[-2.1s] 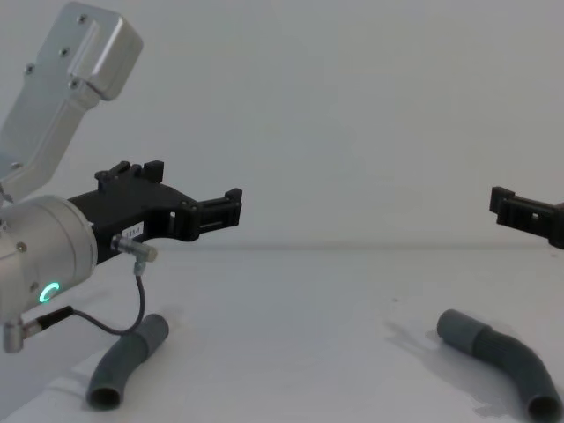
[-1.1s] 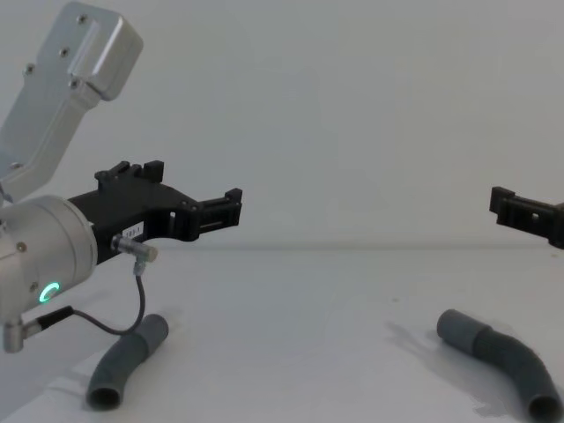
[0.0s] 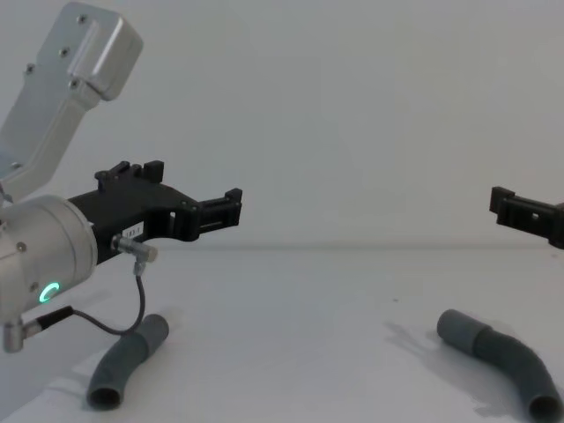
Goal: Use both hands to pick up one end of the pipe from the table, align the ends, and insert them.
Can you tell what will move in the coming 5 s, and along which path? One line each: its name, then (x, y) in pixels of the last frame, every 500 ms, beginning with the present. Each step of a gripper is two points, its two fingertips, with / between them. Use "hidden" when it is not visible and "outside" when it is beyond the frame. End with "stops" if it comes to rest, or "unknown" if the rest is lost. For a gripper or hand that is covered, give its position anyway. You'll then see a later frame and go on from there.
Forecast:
left gripper: (157, 170)/(234, 203) (157, 170)/(234, 203) (157, 170)/(234, 203) (149, 183)/(228, 214) (118, 220)/(202, 249) (84, 255)/(173, 278) (73, 283)/(164, 297) (78, 300)/(166, 312) (86, 308)/(173, 319) (95, 317)/(179, 326) (97, 324)/(181, 334)

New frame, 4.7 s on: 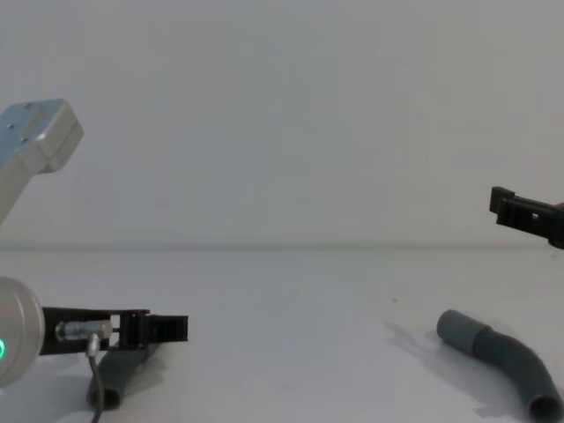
left gripper: (98, 320)/(182, 329) (97, 327)/(180, 337) (96, 335)/(179, 345) (96, 340)/(177, 351) (93, 342)/(168, 353) (96, 344)/(160, 353) (102, 345)/(157, 353) (108, 345)/(154, 353) (116, 347)/(150, 353) stops
right gripper: (496, 200)/(562, 176) (496, 200)/(562, 176) (496, 200)/(562, 176) (496, 200)/(562, 176) (496, 200)/(562, 176) (496, 200)/(562, 176) (496, 200)/(562, 176) (496, 200)/(562, 176) (496, 200)/(562, 176) (490, 196)/(562, 180) (473, 206)/(553, 194)

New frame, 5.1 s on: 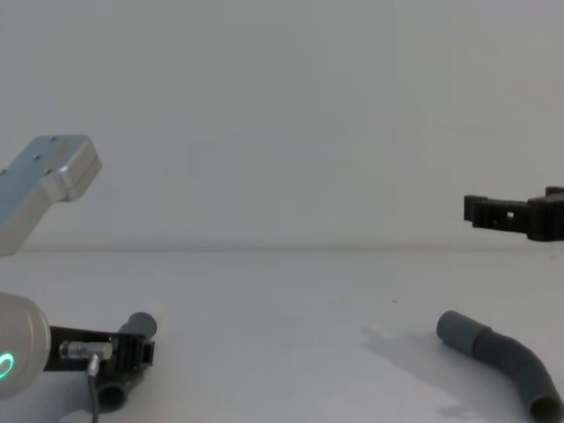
right gripper: (470, 209)/(550, 197) (479, 247)/(555, 234) (497, 284)/(562, 268) (493, 299)/(562, 282) (486, 315)/(558, 297) (473, 337)/(542, 318) (471, 346)/(538, 328) (473, 359)/(540, 339) (472, 365)/(538, 345) (488, 363)/(528, 350) (499, 360)/(520, 352)

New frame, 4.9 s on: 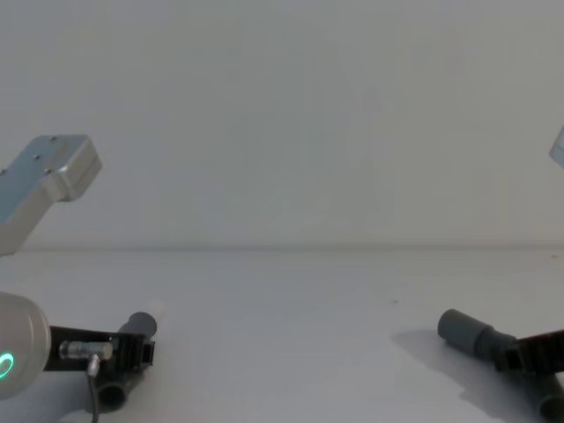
gray hose with white connector: (125, 354) (127, 353) (133, 313) (130, 277) (126, 242) (154, 238) (182, 234) (206, 245) (231, 256) (246, 266) (251, 264)
gray hose with wide socket: (509, 356) (509, 358) (495, 349) (492, 331) (491, 310) (516, 325) (541, 340) (547, 345) (553, 349) (549, 321) (538, 317)
left gripper: (119, 347)/(148, 353) (121, 347)/(151, 353) (128, 308)/(158, 317) (126, 270)/(157, 283) (123, 233)/(154, 249) (152, 229)/(182, 249) (182, 225)/(210, 249) (208, 234)/(233, 261) (234, 243)/(256, 274) (249, 256)/(268, 289) (254, 252)/(273, 285)
right gripper: (499, 360)/(520, 352) (500, 360)/(520, 352) (485, 349)/(507, 341) (483, 333)/(505, 321) (485, 315)/(506, 299) (511, 332)/(527, 314) (538, 349)/(548, 329) (545, 356)/(554, 334) (553, 364)/(561, 339) (549, 337)/(556, 311) (537, 334)/(544, 306)

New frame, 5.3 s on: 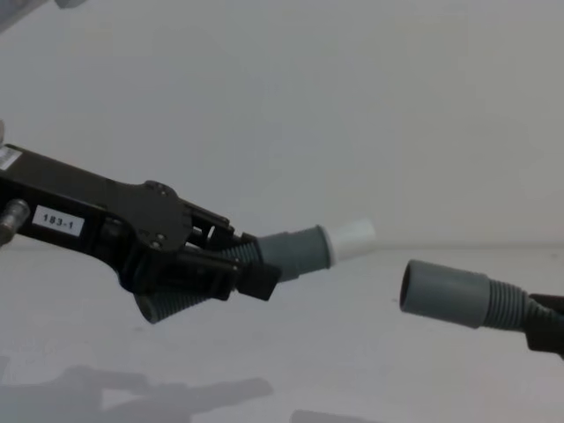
gray hose with white connector: (251, 262) (250, 273) (249, 283) (248, 294) (251, 301) (253, 302) (253, 304) (251, 313) stops
gray hose with wide socket: (530, 317) (528, 317) (527, 317) (525, 316) (526, 315) (522, 318) (517, 319) (514, 315) (510, 321) (508, 328) (505, 330)
left gripper: (256, 250)/(274, 284) (254, 260)/(270, 296) (252, 270)/(265, 308) (250, 279)/(261, 321) (252, 284)/(263, 327) (255, 286)/(265, 329) (254, 287)/(265, 331) (253, 296)/(263, 339) stops
right gripper: (530, 335)/(537, 308) (528, 335)/(535, 308) (527, 335)/(534, 308) (526, 335)/(532, 308) (527, 333)/(533, 306) (524, 336)/(530, 308) (519, 337)/(525, 310) (516, 333)/(521, 306) (512, 339)/(516, 312) (510, 345)/(513, 319) (508, 347)/(510, 322)

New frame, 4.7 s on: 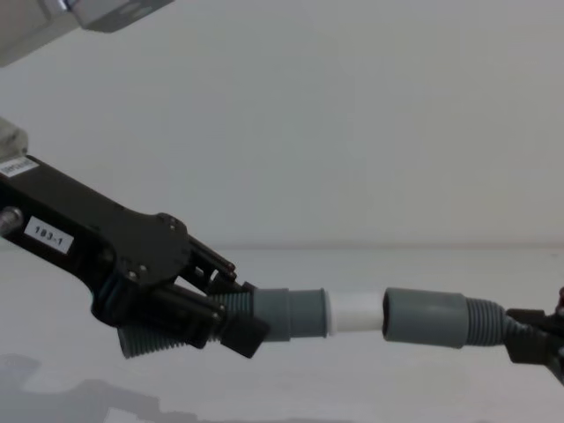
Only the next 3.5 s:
gray hose with white connector: (250, 316) (252, 317) (254, 318) (257, 320) (260, 322) (263, 323) stops
gray hose with wide socket: (507, 330) (504, 330) (501, 331) (499, 328) (497, 327) (491, 334) (489, 338) (487, 340)
left gripper: (252, 299)/(261, 342) (254, 300)/(262, 342) (255, 300)/(264, 343) (257, 302)/(266, 345) (260, 304)/(269, 347) (264, 306)/(272, 349) stops
right gripper: (509, 347)/(512, 322) (506, 347)/(509, 322) (503, 348)/(505, 322) (501, 345)/(504, 319) (500, 343)/(502, 317) (495, 351)/(497, 323) (493, 356)/(495, 327) (492, 359)/(494, 330)

